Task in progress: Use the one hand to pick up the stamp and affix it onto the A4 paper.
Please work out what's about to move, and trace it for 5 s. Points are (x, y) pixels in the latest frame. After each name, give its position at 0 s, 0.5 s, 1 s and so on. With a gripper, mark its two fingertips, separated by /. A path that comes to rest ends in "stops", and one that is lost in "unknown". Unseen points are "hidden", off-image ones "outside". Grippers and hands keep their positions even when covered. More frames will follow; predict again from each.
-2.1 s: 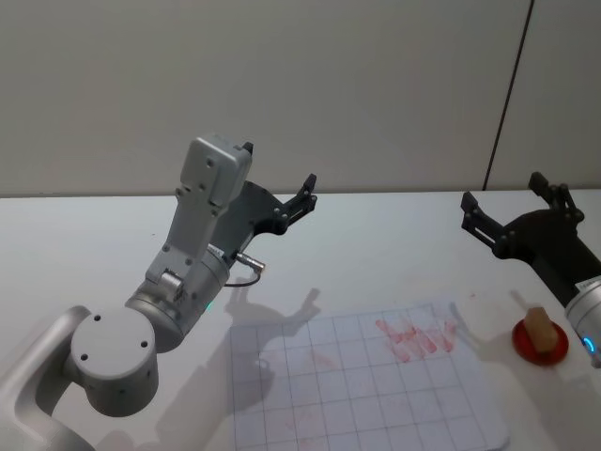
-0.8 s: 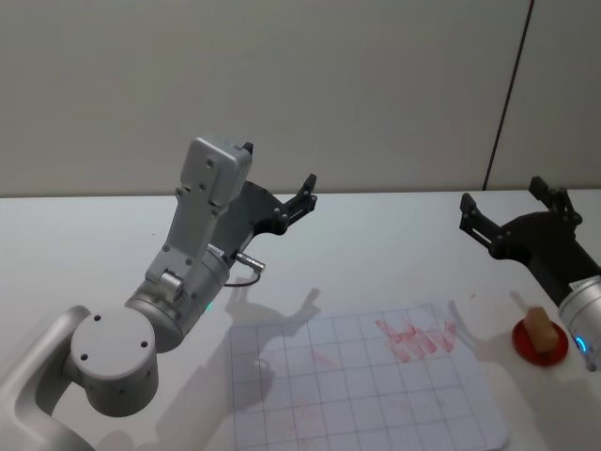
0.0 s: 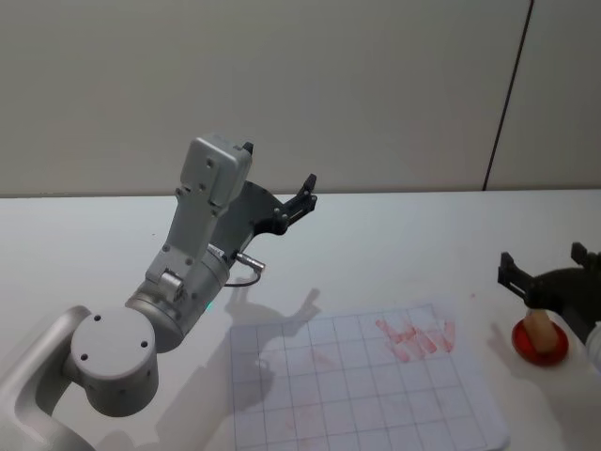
wooden stamp: (540, 330) (540, 330) (540, 330) (540, 330) (541, 331) (544, 336) (544, 323) (523, 293) (491, 261) (467, 297) (466, 330)
robot's right gripper: (505, 263)/(571, 253) (516, 299)/(580, 290) (521, 320)/(574, 313) (529, 329)/(553, 326) (533, 331)/(546, 329) (536, 341)/(550, 340) (536, 335)/(550, 334) (525, 274)/(539, 271) (483, 265)/(497, 261) (460, 300)/(473, 296) (459, 335)/(472, 330)

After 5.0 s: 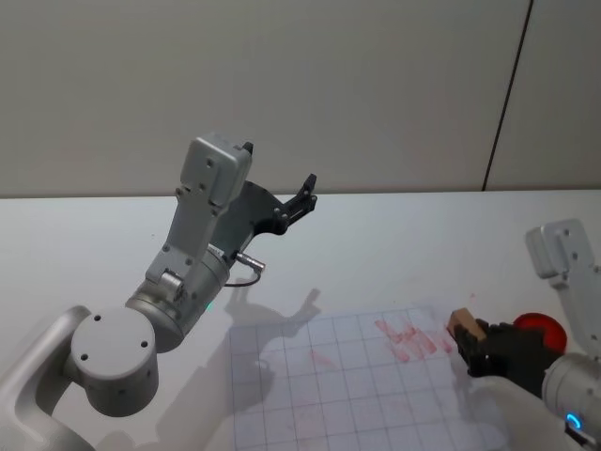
wooden stamp: (466, 330) (458, 353) (452, 358) (448, 360) (447, 353) (456, 311) (502, 280) (547, 298) (558, 315) (551, 319) (548, 329)
white grid paper: (357, 383) (357, 383) (354, 385) (351, 387) (349, 385) (346, 379) stops
robot's right gripper: (459, 335)/(472, 330) (451, 358)/(463, 353) (445, 368)/(457, 362) (440, 375)/(452, 369) (438, 372)/(450, 366) (443, 316)/(456, 310) (493, 280)/(508, 276) (541, 306)/(555, 303) (550, 321)/(564, 318) (541, 323)/(558, 319) (525, 317)/(570, 307)

